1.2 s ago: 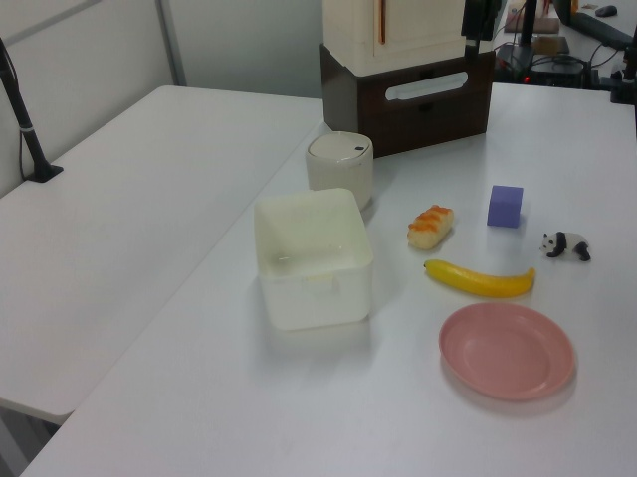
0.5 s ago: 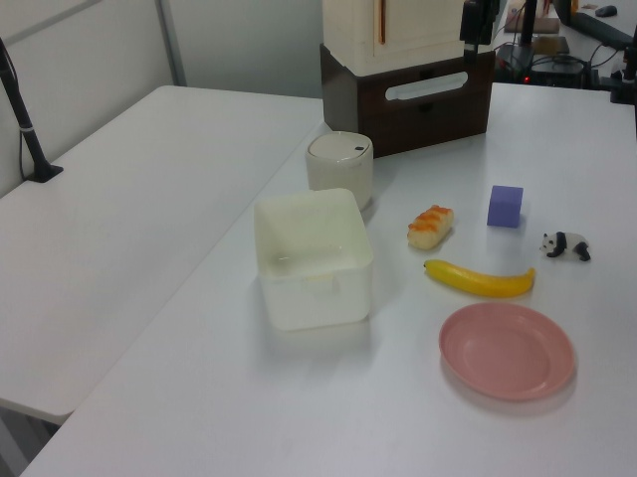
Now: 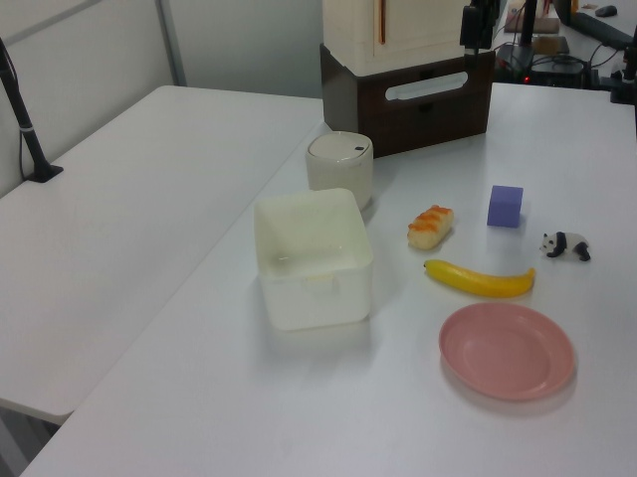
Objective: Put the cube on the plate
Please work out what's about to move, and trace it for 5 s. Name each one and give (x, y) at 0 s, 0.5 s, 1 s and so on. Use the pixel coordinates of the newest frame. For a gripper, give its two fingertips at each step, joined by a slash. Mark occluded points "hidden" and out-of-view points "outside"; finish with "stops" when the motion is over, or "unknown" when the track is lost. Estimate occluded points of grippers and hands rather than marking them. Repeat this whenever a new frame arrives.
purple cube: (505, 206) (505, 206) (505, 206) (505, 206) (505, 206) (504, 206) (498, 208) (481, 235) (485, 278) (490, 320) (485, 328)
gripper: (485, 49)/(470, 67) (487, 59)/(473, 77) (493, 90)/(481, 109) (506, 124)/(498, 146) (516, 154)/(512, 178) (513, 189)/(512, 212) (506, 197)/(507, 211) (482, 221)/(487, 239) (488, 271)/(499, 295) (495, 290)/(510, 322) (481, 247)/(497, 288)

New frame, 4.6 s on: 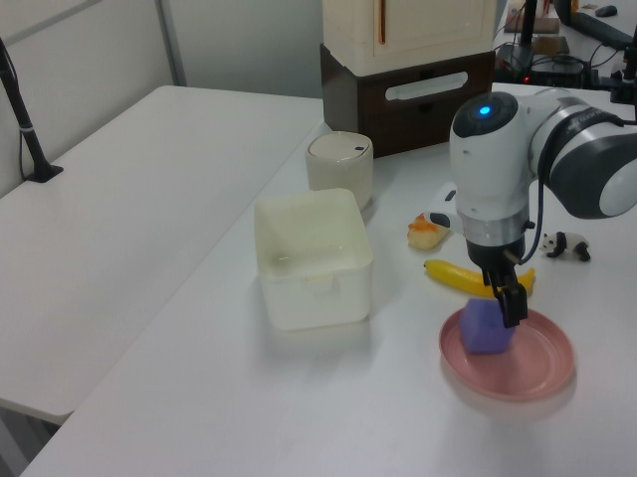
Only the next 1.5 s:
gripper: (491, 285)/(509, 321) (467, 223)/(477, 261) (455, 101)/(442, 127) (488, 62)/(471, 82)

